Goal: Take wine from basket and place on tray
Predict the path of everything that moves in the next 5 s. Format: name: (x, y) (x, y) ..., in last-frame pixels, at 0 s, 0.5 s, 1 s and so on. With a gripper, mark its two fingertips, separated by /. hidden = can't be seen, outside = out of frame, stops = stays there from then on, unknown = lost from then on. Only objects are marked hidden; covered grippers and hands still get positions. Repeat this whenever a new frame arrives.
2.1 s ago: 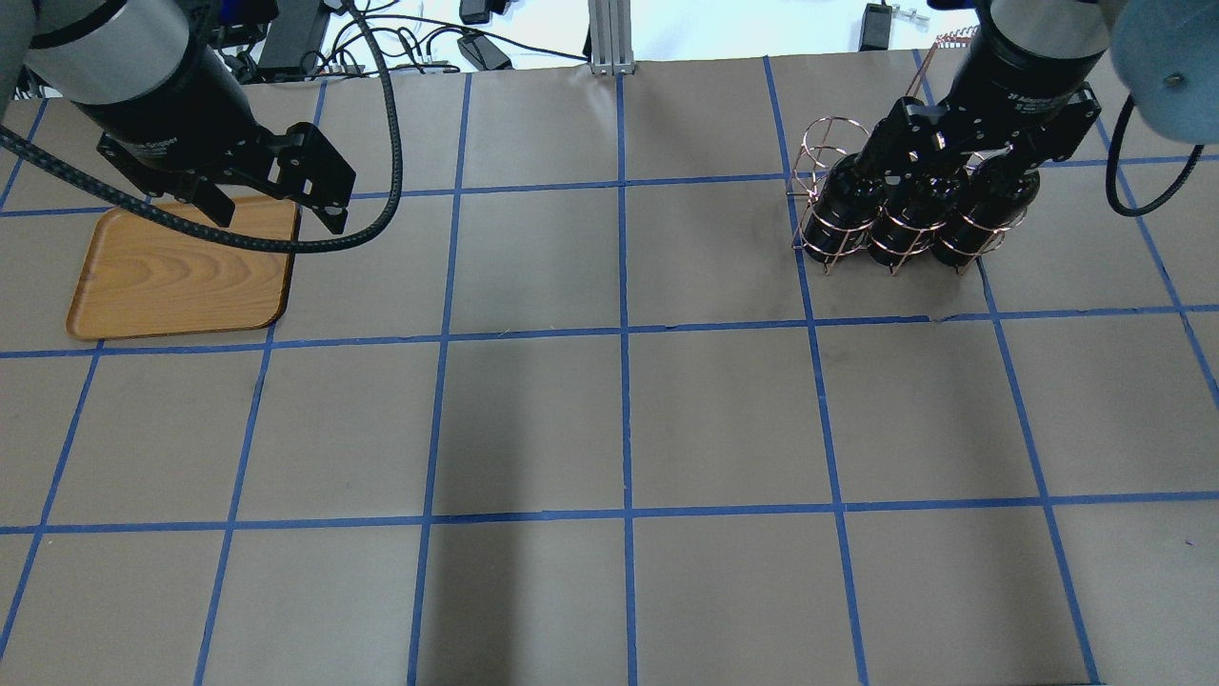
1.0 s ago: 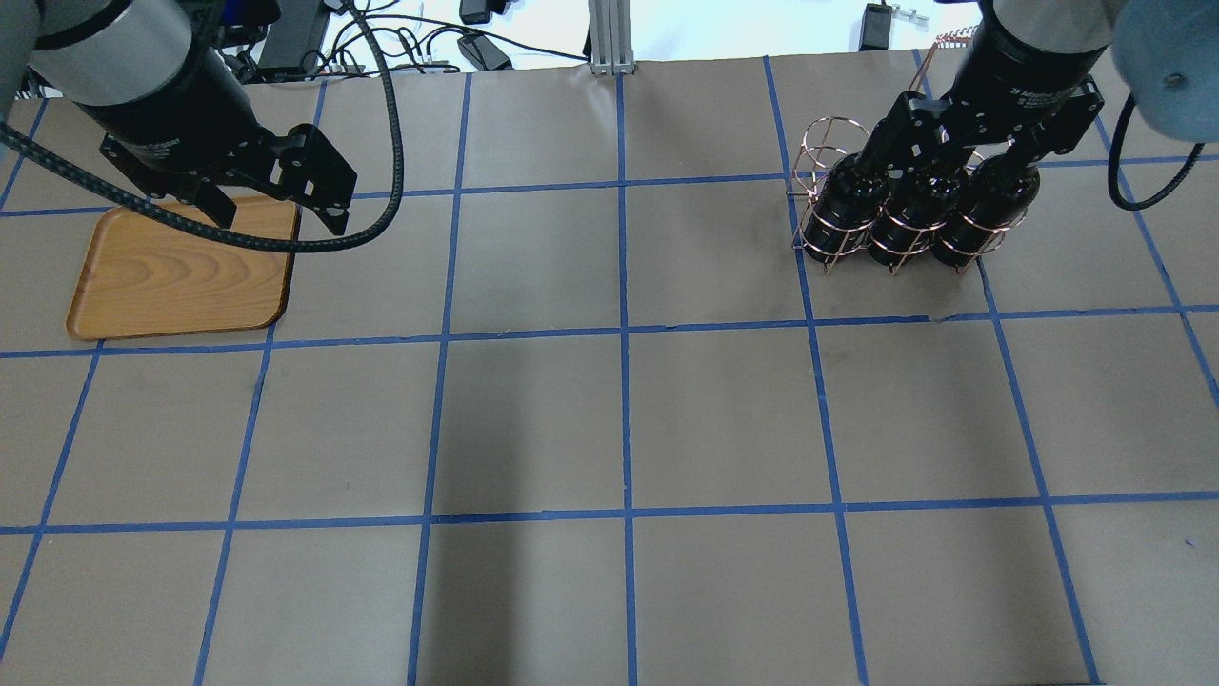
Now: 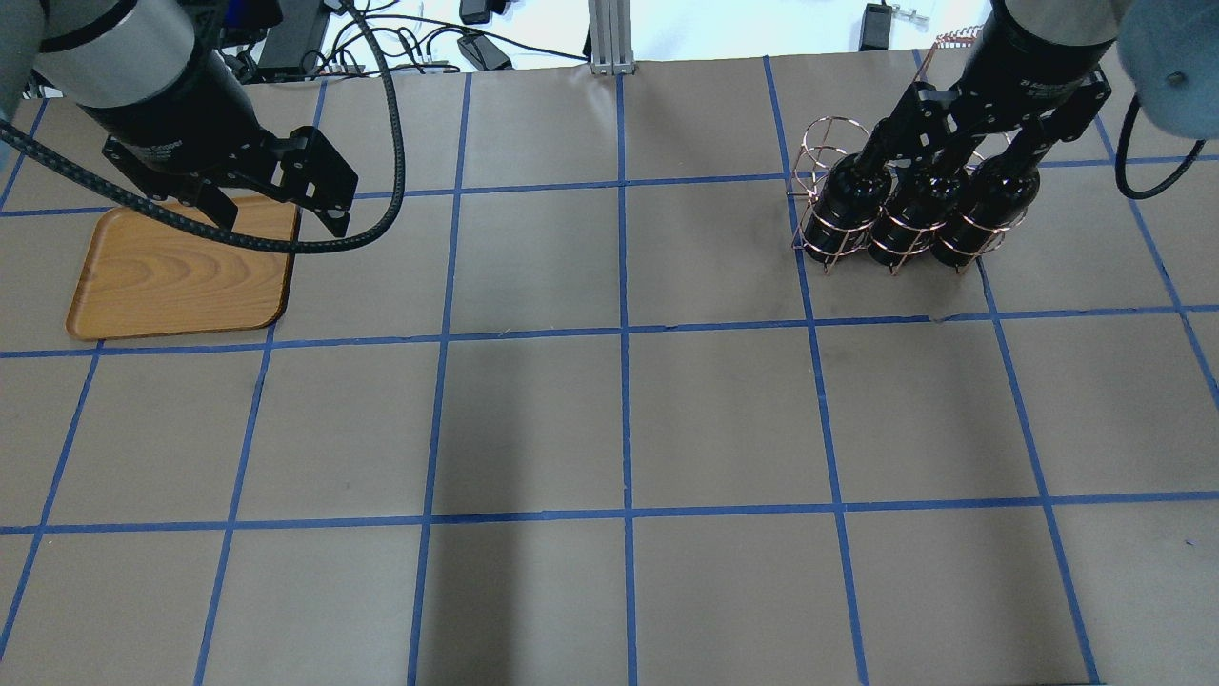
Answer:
dark wine bottle: (920, 202) (920, 202) (920, 202) (920, 202) (920, 202) (920, 202) (920, 202) (921, 200) (931, 187) (956, 164) (958, 171)
robot's right gripper: (905, 173)/(1003, 164) (922, 154)/(1011, 132) (939, 153)/(1019, 132) (933, 151)/(998, 134) (932, 149)/(985, 135) (934, 149)/(979, 137) (935, 150)/(978, 140) (943, 149)/(971, 142) (954, 128)/(983, 120) (983, 87)/(1015, 79) (1004, 90)/(1040, 81)

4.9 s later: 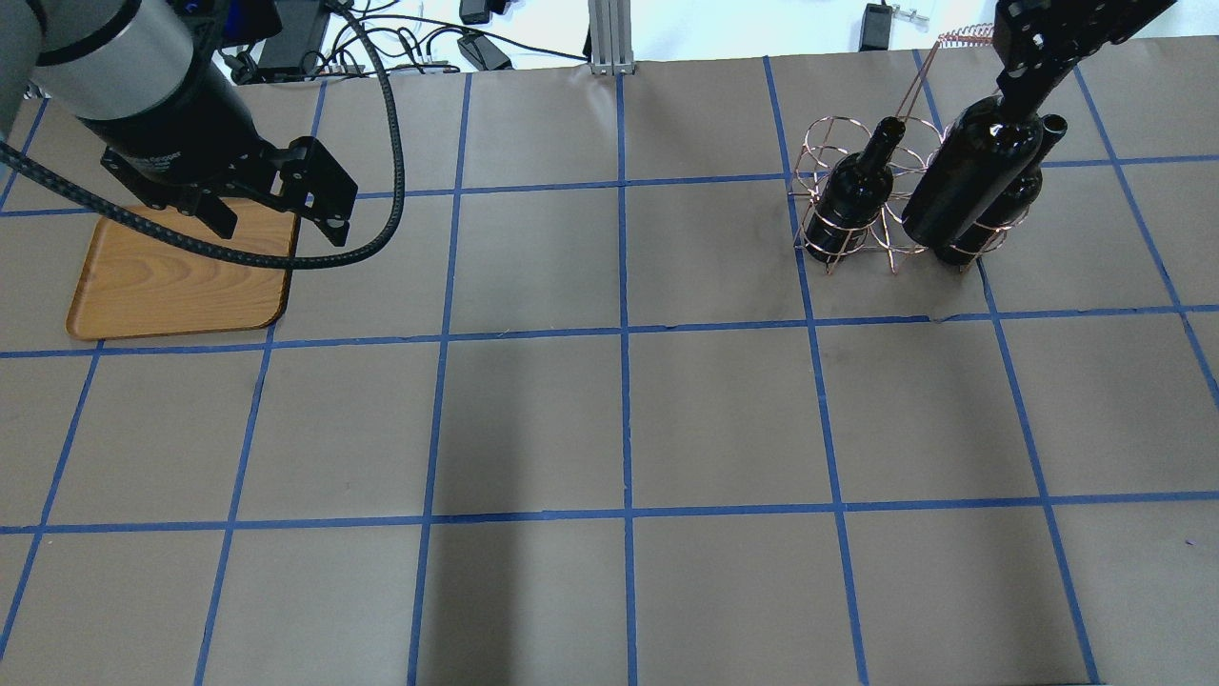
dark wine bottle: (973, 168) (880, 192) (727, 239) (615, 315) (562, 377) (555, 395) stops
robot's right gripper: (1006, 88)/(1042, 80) (903, 109)/(940, 104) (728, 160)/(764, 160) (579, 246)/(612, 248) (543, 315)/(574, 318) (532, 330)/(568, 333) (504, 301)/(591, 310) (592, 205)/(683, 209) (724, 140)/(816, 139) (782, 149)/(876, 144) (796, 202)/(896, 196)

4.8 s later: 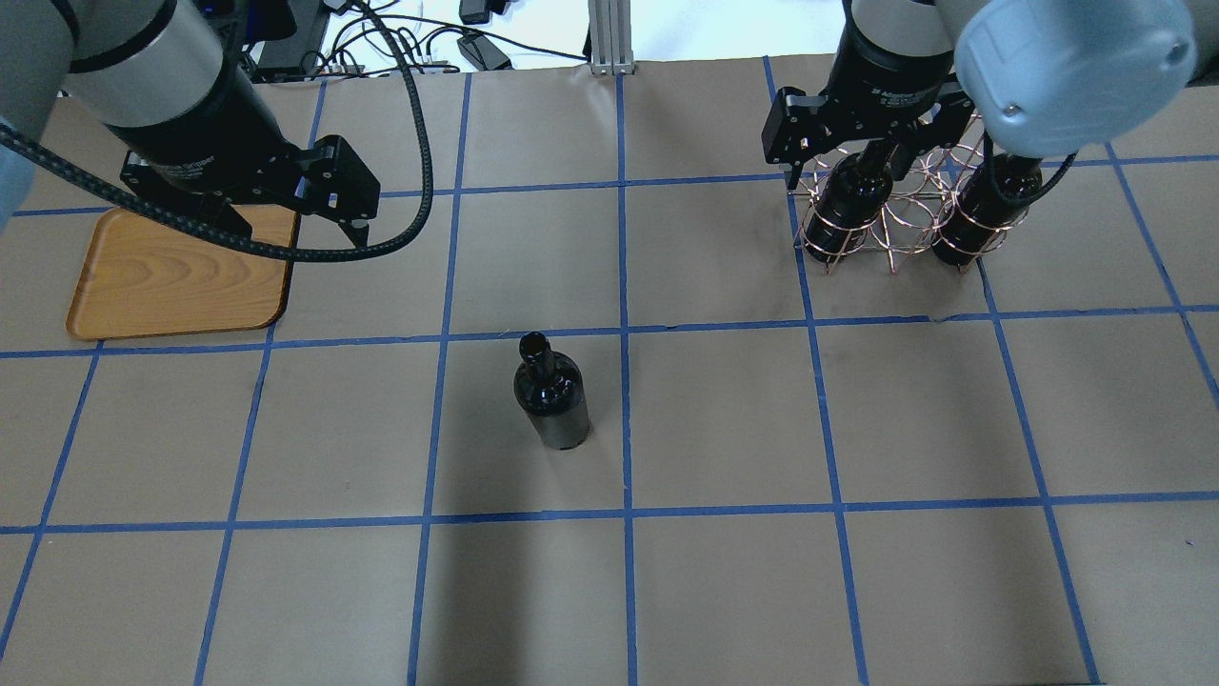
dark wine bottle: (552, 396) (552, 396) (552, 396) (552, 396) (552, 396) (552, 396) (552, 396) (552, 396) (549, 391) (525, 350) (448, 291)
robot's left gripper: (250, 238)/(359, 235) (274, 246)/(383, 239) (383, 287)/(489, 275) (440, 310)/(540, 302) (483, 336)/(576, 330) (489, 343)/(580, 338) (490, 354)/(579, 349) (497, 359)/(573, 354) (520, 361)/(553, 359) (488, 313)/(521, 313) (351, 227)/(389, 228)
robot's right gripper: (793, 179)/(891, 173) (798, 210)/(897, 204) (799, 209)/(898, 204) (803, 206)/(903, 201) stops

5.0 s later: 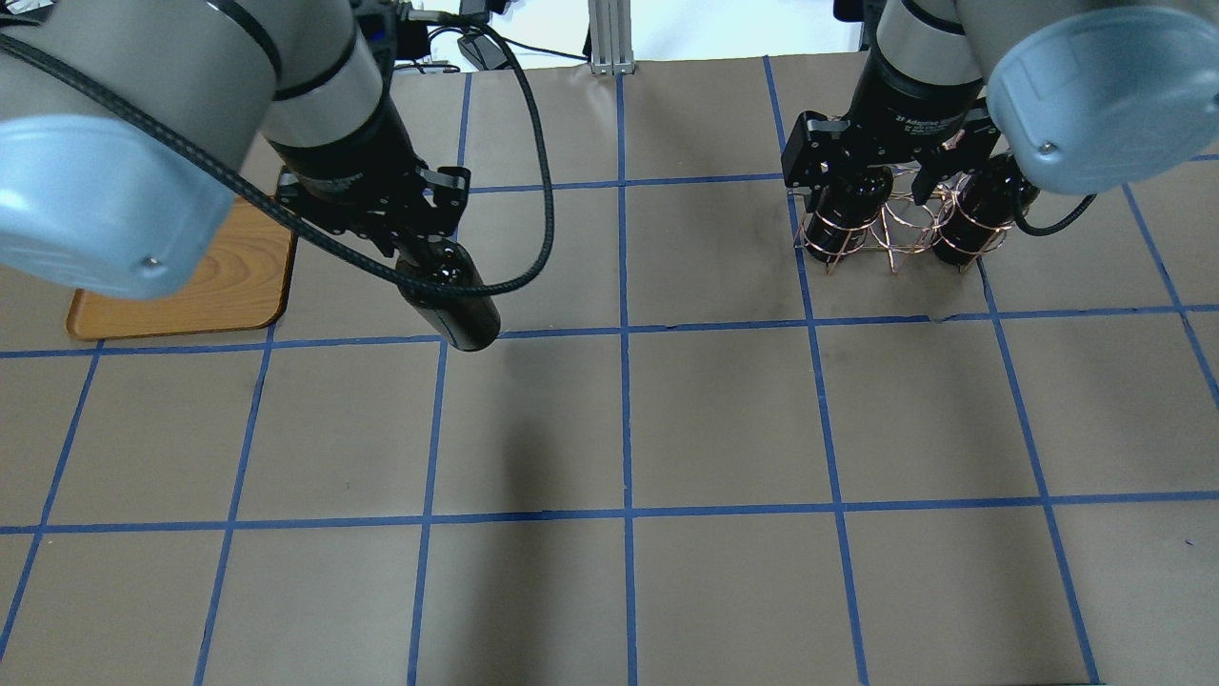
dark wine bottle: (446, 290) (269, 271) (186, 242) (129, 217) (122, 218) (126, 228) (128, 237) (130, 245) stops
robot's left gripper: (337, 221)/(374, 222) (177, 205)/(213, 208) (69, 172)/(103, 172) (15, 156)/(47, 156) (18, 163)/(47, 162) (20, 175)/(48, 173) (20, 184)/(48, 182) (24, 192)/(52, 190) outside/(59, 187) outside/(43, 155) (110, 128)/(208, 133)

